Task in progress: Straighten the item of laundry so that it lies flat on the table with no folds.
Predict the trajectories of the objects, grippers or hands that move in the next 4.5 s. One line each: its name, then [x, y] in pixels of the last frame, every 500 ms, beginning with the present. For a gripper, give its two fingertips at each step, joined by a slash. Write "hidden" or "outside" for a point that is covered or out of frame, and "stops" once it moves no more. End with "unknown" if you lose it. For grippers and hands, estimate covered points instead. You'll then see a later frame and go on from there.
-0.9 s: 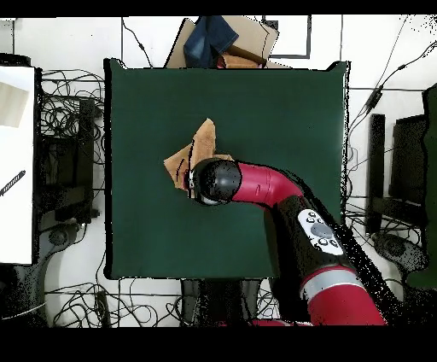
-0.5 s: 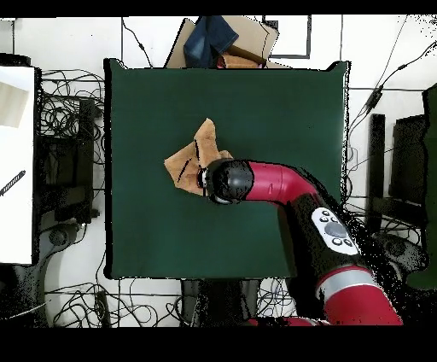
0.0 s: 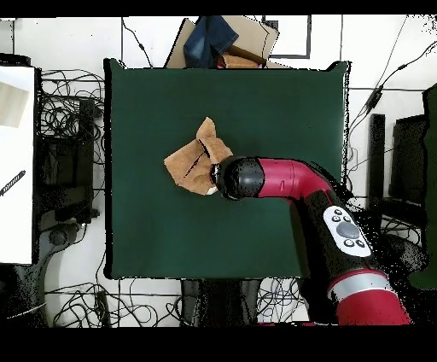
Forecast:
gripper: [226, 170]/[226, 170] [222, 162]/[236, 160] [226, 151]/[240, 149] [233, 141]/[247, 138] [226, 139]/[241, 136] [187, 142]/[200, 136] [182, 147]/[195, 142] [194, 156]/[206, 151] [189, 158]/[201, 152] [196, 154]/[208, 148]

